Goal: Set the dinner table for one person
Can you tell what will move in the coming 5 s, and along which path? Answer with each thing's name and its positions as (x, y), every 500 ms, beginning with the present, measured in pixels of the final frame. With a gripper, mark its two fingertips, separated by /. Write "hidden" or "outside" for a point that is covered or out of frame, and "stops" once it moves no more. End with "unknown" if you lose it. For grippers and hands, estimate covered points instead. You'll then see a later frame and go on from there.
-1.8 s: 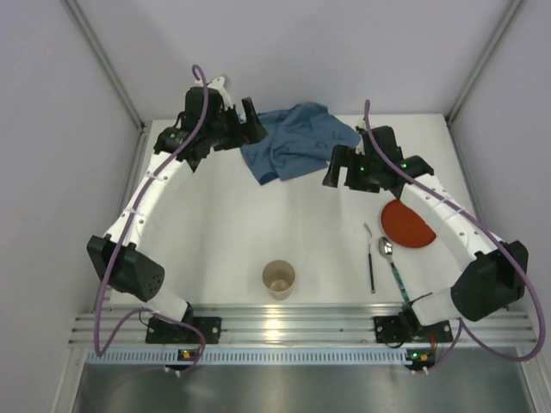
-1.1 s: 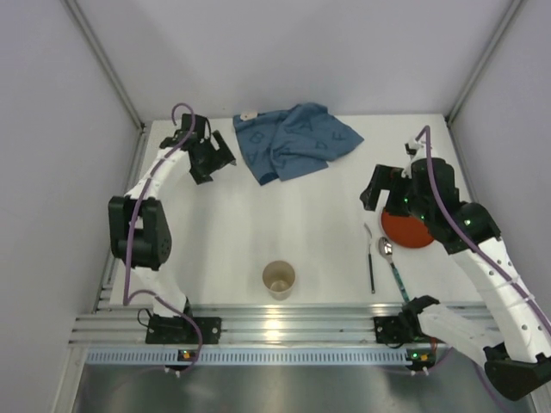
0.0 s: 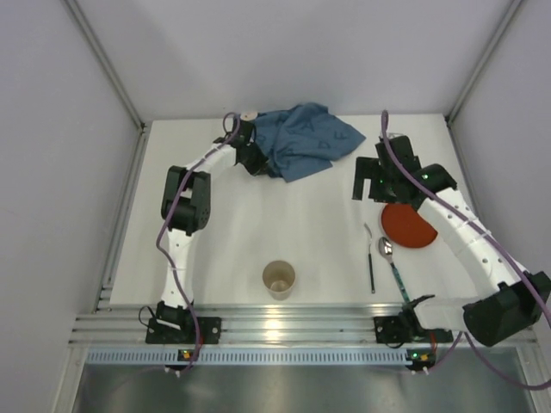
blue placemat: (299, 140) (290, 155) (286, 160) (284, 162) (294, 167) (300, 180) (304, 179) (308, 146) (308, 161) (308, 177) (309, 179)
green-handled fork: (369, 258) (369, 258) (369, 258) (369, 258) (369, 258) (369, 258) (369, 258) (369, 258) (369, 262) (357, 276) (348, 286)
robot's left gripper: (272, 171)/(272, 171) (263, 190)/(263, 190) (261, 199)/(261, 199) (260, 198)/(260, 198) (230, 201)/(230, 201) (219, 211)/(219, 211) (225, 195)/(225, 195) (239, 138)/(239, 138) (230, 144)/(230, 144) (224, 210)/(224, 210) (223, 204)/(223, 204)
robot's right gripper: (356, 193)/(389, 196) (319, 180)/(338, 193) (301, 177)/(318, 189) (305, 196)/(305, 196) (358, 180)/(358, 180) (378, 210)/(378, 210) (371, 191)/(371, 191) (357, 128)/(357, 128) (376, 141)/(377, 143) (371, 225)/(377, 231) (376, 205)/(376, 205)

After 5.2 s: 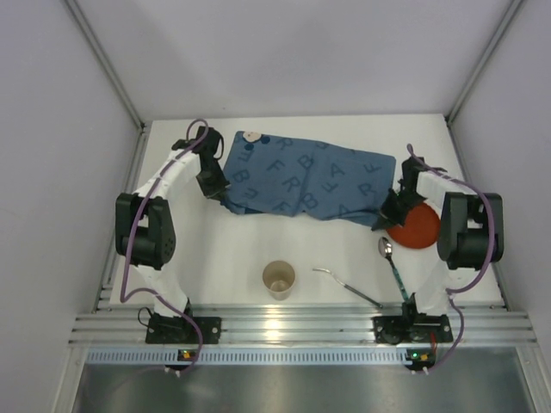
blue placemat: (309, 179) (309, 179) (309, 179) (312, 183) (316, 183) (319, 183) (323, 150) (312, 168) (306, 196) (300, 206) (299, 206)
red plate: (413, 224) (419, 224) (423, 224) (423, 224) (425, 224) (426, 224) (426, 224) (427, 223) stops
robot's left gripper: (224, 201)/(224, 201) (223, 198)/(223, 198) (223, 197)/(223, 197) (223, 195)/(223, 195) (225, 202)/(228, 201) (229, 204)/(229, 204) (231, 124)/(231, 124) (219, 204)/(219, 204) (207, 229)/(207, 229) (196, 233)/(211, 224) (208, 198)/(219, 190)
robot's right gripper: (372, 228)/(372, 228) (372, 216)/(384, 224) (374, 223)/(378, 225) (391, 224)/(391, 224) (413, 198)/(413, 198) (402, 193)/(402, 193) (388, 103)/(388, 103) (388, 226)/(388, 226) (397, 241)/(397, 241) (396, 235)/(409, 247) (388, 182)/(400, 193)

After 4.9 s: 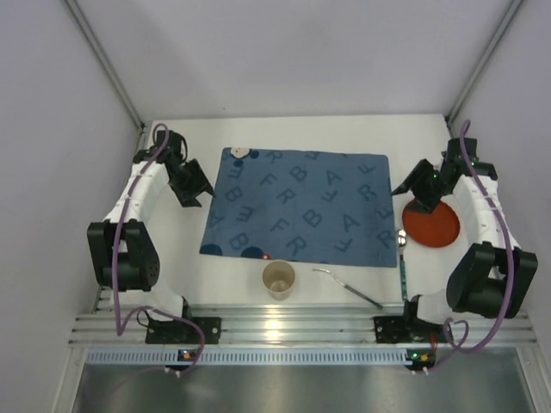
beige cup: (279, 280) (279, 280) (279, 280) (279, 280) (279, 280) (279, 280) (279, 280) (279, 280) (279, 280) (279, 270) (304, 205)
robot's left gripper: (202, 205)/(215, 196) (218, 195)/(228, 188) (218, 170)/(227, 163) (218, 175)/(227, 170) (214, 170)/(223, 165) (223, 185)/(233, 180) (218, 192)/(229, 187) (215, 198)/(225, 193) (210, 200)/(222, 194) (205, 206)/(216, 201) (204, 212)/(215, 207)
robot's right gripper: (393, 195)/(404, 207) (388, 177)/(400, 187) (383, 178)/(394, 187) (376, 168)/(376, 168) (372, 162)/(379, 168) (361, 133)/(376, 142) (305, 230)/(322, 226) (293, 257)/(307, 248) (286, 269)/(299, 260) (291, 266)/(291, 266) (305, 186)/(305, 186)

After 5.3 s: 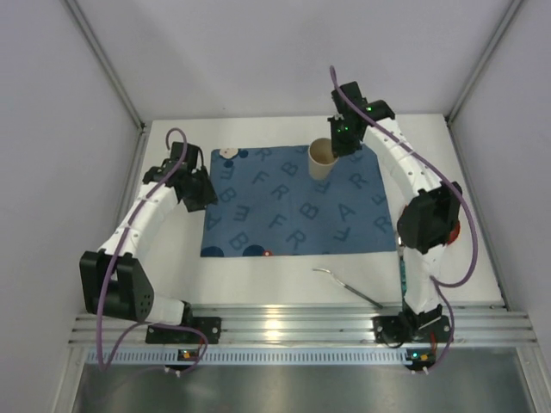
beige cup: (323, 158) (332, 160) stops
red plate: (430, 222) (430, 222) (430, 222) (430, 222) (430, 222) (430, 222) (431, 222) (431, 215) (430, 205) (422, 188) (405, 155)
robot's left gripper: (205, 208)/(216, 203) (209, 204)/(220, 199) (214, 194)/(225, 190) (222, 194)/(231, 190) (228, 195)/(237, 191) (232, 199)/(240, 196) (234, 199)/(242, 195) (231, 198)/(239, 195) (233, 199)/(241, 195) (243, 203)/(252, 200) (242, 201)/(251, 199)
robot's right gripper: (335, 155)/(335, 155) (345, 154)/(345, 154) (342, 154)/(358, 156) (423, 178)/(441, 190) (432, 240)/(452, 265) (445, 239)/(460, 264) (453, 225)/(462, 240) (451, 220)/(459, 231) (447, 224)/(447, 224) (446, 199)/(446, 199) (431, 183)/(431, 183)

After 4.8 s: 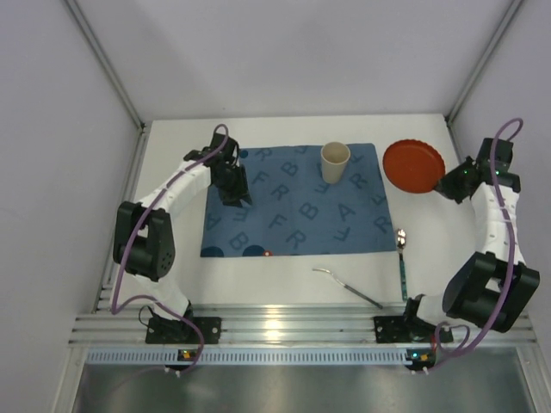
red plate: (414, 166) (368, 158) (299, 183) (290, 195) (287, 200) stops
green-handled fork: (348, 286) (348, 286) (348, 286) (348, 286) (348, 286) (348, 286) (348, 287) (349, 288) (350, 290) (330, 274) (269, 233)
robot's left gripper: (243, 206)/(252, 203) (240, 196)/(250, 194) (223, 181)/(232, 177) (211, 193)/(222, 189) (215, 189)/(228, 185) (295, 229)/(309, 231) (324, 264)/(347, 263) (330, 288)/(352, 284) (341, 285)/(346, 283) (332, 274)/(332, 274) (248, 210)/(248, 210)
robot's right gripper: (435, 187)/(435, 187) (392, 156)/(392, 156) (324, 190)/(324, 190) (312, 193)/(313, 193) (310, 183)/(326, 186) (370, 207)/(387, 214) (365, 233)/(389, 241) (370, 240)/(394, 248) (376, 243)/(401, 250) (375, 242)/(400, 249) (371, 237)/(395, 244)

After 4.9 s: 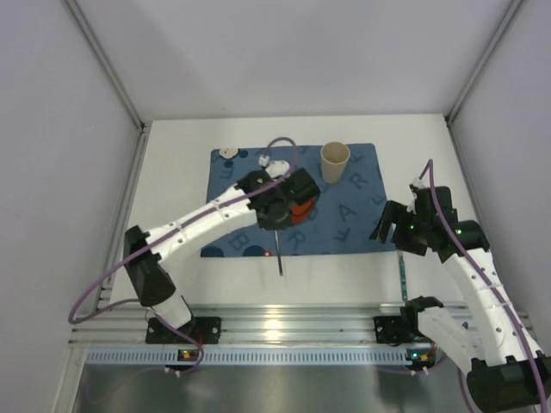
green-handled fork: (277, 238) (247, 217) (226, 202) hidden (227, 205) stops
green-handled spoon: (402, 264) (402, 264) (402, 264) (402, 264) (402, 264) (402, 264) (402, 264) (403, 266) (405, 264) (383, 245) (353, 219)
robot's left gripper: (276, 226)/(276, 226) (218, 202)/(218, 202) (230, 183)/(230, 183) (224, 190)/(224, 190) (210, 188)/(232, 193) (215, 199)/(242, 200) (215, 212)/(242, 211) (215, 217)/(241, 214) (216, 218)/(242, 215) (214, 223)/(241, 220) (212, 209)/(244, 206)
robot's right gripper: (371, 237)/(395, 245) (371, 240)/(395, 247) (374, 246)/(399, 254) (375, 247)/(400, 255) (377, 244)/(403, 252) (385, 231)/(410, 242) (384, 251)/(407, 265) (397, 257)/(414, 272) (404, 264)/(406, 266) (411, 240)/(413, 242) (353, 198)/(355, 198)

